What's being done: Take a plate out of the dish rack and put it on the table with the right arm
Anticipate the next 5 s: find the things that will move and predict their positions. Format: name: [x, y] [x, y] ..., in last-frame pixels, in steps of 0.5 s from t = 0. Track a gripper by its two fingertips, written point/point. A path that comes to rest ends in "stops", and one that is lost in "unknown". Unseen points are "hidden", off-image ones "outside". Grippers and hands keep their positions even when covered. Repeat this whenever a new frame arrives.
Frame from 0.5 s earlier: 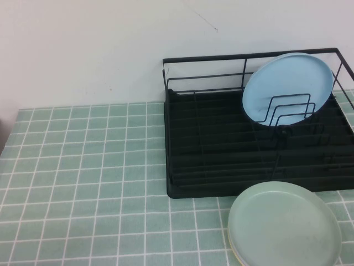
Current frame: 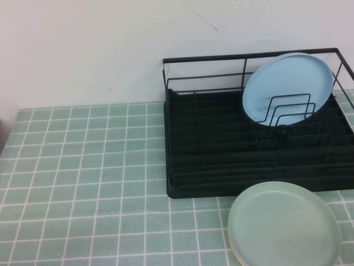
light blue plate: [288, 89] [288, 89] [288, 89] [288, 89] [288, 89] [288, 89] [288, 89] [288, 89] [288, 90] [288, 90] [293, 75]
robot's right gripper: outside outside outside outside outside [333, 84]/[336, 81] [318, 67]/[327, 43] [317, 71]/[324, 47] [311, 69]/[317, 47] [310, 68]/[313, 60] [315, 52]/[316, 48]

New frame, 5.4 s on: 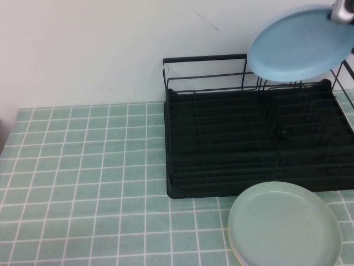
light blue plate: [303, 43] [327, 82] [301, 219] [286, 217] [286, 215] [287, 218] [288, 223] [286, 226] stops
robot's right gripper: [330, 18]/[332, 13] outside outside [336, 217]/[341, 217] [333, 213]/[337, 213] [332, 212]/[336, 212] [323, 218]/[345, 218] [350, 219]/outside outside outside outside

